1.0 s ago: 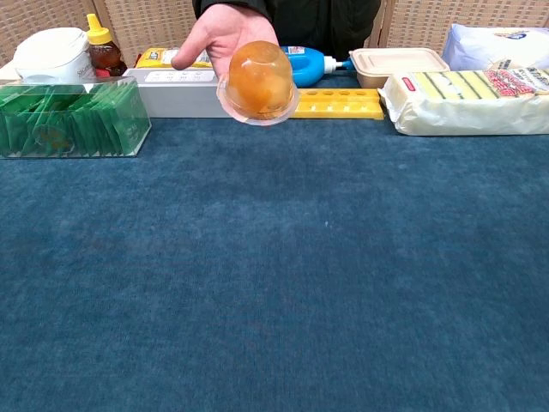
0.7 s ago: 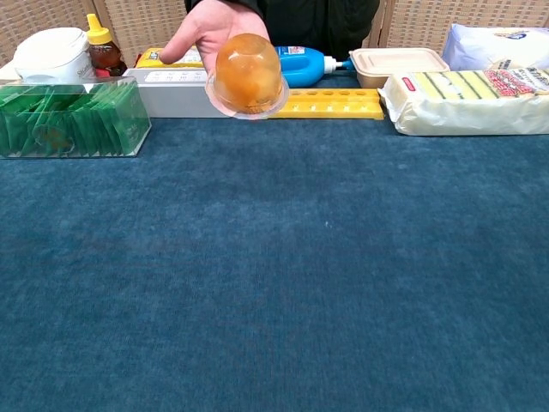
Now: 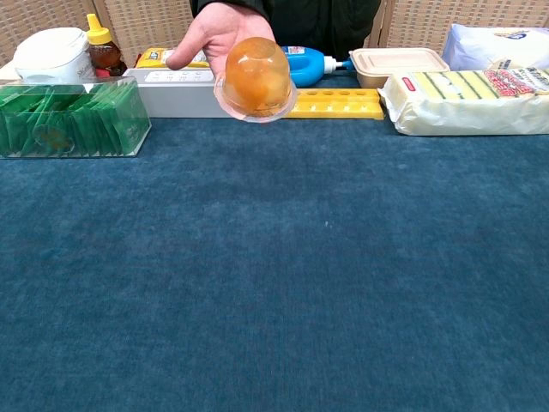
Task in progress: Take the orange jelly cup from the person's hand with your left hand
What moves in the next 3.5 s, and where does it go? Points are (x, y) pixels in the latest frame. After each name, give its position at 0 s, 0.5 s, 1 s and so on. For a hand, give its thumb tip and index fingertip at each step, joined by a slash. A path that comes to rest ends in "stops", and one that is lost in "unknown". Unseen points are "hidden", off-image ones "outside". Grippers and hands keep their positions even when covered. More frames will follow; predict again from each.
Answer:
orange jelly cup: (256, 80) (256, 76) (260, 70) (254, 75) (248, 62) (184, 48) (97, 99) (93, 159)
human hand: (171, 65)/(238, 109) (168, 65)/(238, 112) (167, 61)/(241, 110) (162, 59)/(236, 108) (153, 53)/(225, 97) (158, 56)/(227, 91) (177, 66)/(242, 93) (175, 57)/(236, 81)
robot hand: outside (172, 110)/(202, 0) (251, 93)/(296, 0) (260, 99)/(299, 1) (258, 89)/(288, 15) (190, 76)/(222, 14) (99, 123)/(131, 69) (93, 176)/(119, 133)

